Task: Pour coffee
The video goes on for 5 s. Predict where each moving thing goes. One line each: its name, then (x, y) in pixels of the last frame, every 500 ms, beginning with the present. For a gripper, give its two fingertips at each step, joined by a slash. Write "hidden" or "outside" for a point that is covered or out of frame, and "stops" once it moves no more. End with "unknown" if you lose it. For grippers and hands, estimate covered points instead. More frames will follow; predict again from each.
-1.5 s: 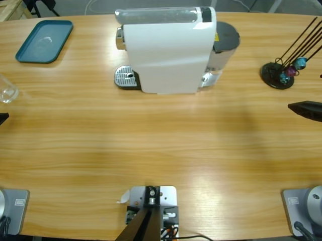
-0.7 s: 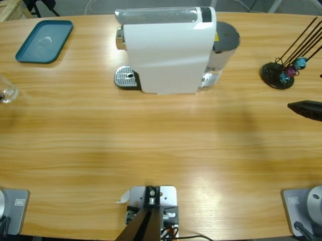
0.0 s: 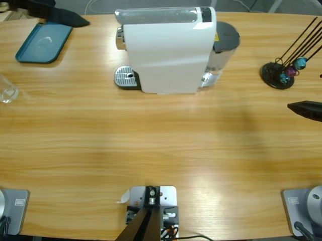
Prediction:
silver coffee machine lever: (156, 16) (168, 13) (180, 9) (193, 6) stops
robot's left gripper: (75, 19)/outside (108, 10)/outside (112, 2)/(112, 2) outside outside outside outside/(1, 53) outside/(5, 57) outside/(8, 59) stops
robot's right gripper: (305, 107)/outside (306, 108)/outside (306, 108)/outside (316, 99)/outside outside (302, 64)/outside (294, 62)/(315, 63) (291, 62)/(312, 63) (298, 60)/(320, 61) (301, 62)/outside (298, 68)/(311, 68)

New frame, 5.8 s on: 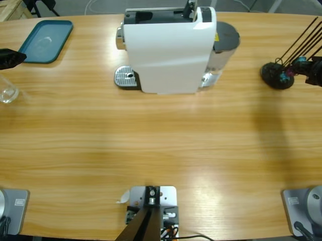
teal coffee capsule: (300, 62) (306, 56) (293, 45) (253, 26) (214, 7) (121, 6) (131, 2) (137, 5) (135, 10) (139, 10) hidden
robot's left gripper: outside/(9, 60) outside/(12, 62) outside/(13, 61) outside/(14, 60) outside/(19, 68) outside/(22, 77) outside/(22, 84) outside/(25, 87) stops
robot's right gripper: (299, 67)/(306, 68) (302, 67)/(305, 67) (320, 57)/outside outside outside (119, 2)/outside outside (145, 2)/outside (145, 12)/(146, 8) (148, 11)/(150, 7) (141, 27)/outside

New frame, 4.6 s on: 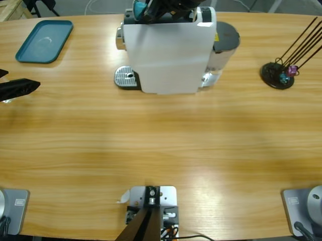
silver coffee machine lever: (194, 6) (194, 6) hidden (193, 6) (185, 6) (166, 8) (156, 10) (155, 15) stops
robot's left gripper: outside/(26, 87) outside/(26, 87) outside/(26, 86) outside/(22, 91) outside/(21, 93) outside/(21, 93) outside/(21, 93) outside/(21, 92) outside outside outside
robot's right gripper: (148, 11)/(149, 7) (145, 17)/outside (161, 13)/(161, 13) outside outside outside (132, 5)/(132, 5) (135, 14)/(139, 14) (140, 2)/outside (167, 40)/(213, 9) (172, 55)/(216, 23)

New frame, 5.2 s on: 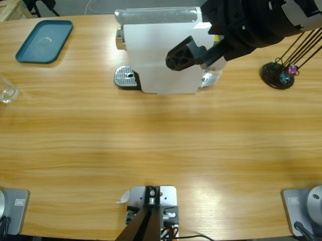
clear glass cup: (4, 89) (4, 89) (8, 89) (8, 89) (8, 89) (8, 89) (9, 89) (9, 89) (22, 87) (59, 76) (88, 68)
robot's left gripper: outside outside outside outside outside/(12, 77) outside/(13, 79) outside/(11, 79) (1, 85)/(1, 85) (2, 81)/(2, 81) (57, 70)/(57, 70) (87, 59)/(87, 59)
robot's right gripper: (176, 59)/(219, 27) (155, 46)/(200, 16) (151, 49)/(195, 19) (151, 50)/(194, 20) (151, 52)/(195, 22) (150, 55)/(192, 25) (150, 57)/(191, 27) (149, 61)/(190, 31) (173, 42)/(218, 9) (269, 75)/(312, 37) (313, 107)/outside

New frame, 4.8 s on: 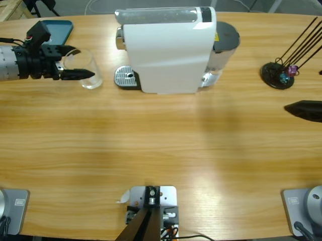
clear glass cup: (82, 68) (96, 68) (109, 67) (120, 67) stops
robot's left gripper: (78, 63)/(78, 63) (99, 59)/(99, 59) (114, 59)/(114, 59) (114, 47)/(124, 74) (102, 37)/(114, 63) (27, 39)/(50, 58) (18, 77)/(40, 90) (21, 74)/(44, 87) (29, 65)/(49, 88) stops
robot's right gripper: (301, 108)/outside (315, 107)/outside (315, 107)/outside (315, 107)/outside (314, 107)/outside outside outside outside outside outside (213, 2)/(213, 2)

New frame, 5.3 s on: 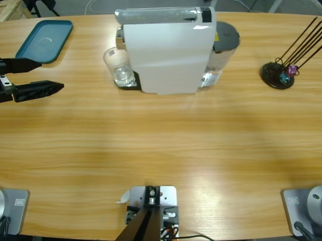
robot's left gripper: (29, 67)/(49, 89) (27, 65)/(47, 89) (28, 66)/(48, 90) (28, 66)/(48, 90) (29, 66)/(48, 91) (30, 67)/(49, 92) (31, 67)/(49, 93) (26, 64)/(44, 92) (23, 58)/(42, 87) stops
robot's right gripper: outside outside outside outside outside (262, 30)/(298, 11) (278, 70)/(307, 46) (278, 83)/(302, 56) (283, 86)/(306, 58) (285, 89)/(308, 61) (285, 90)/(308, 61)

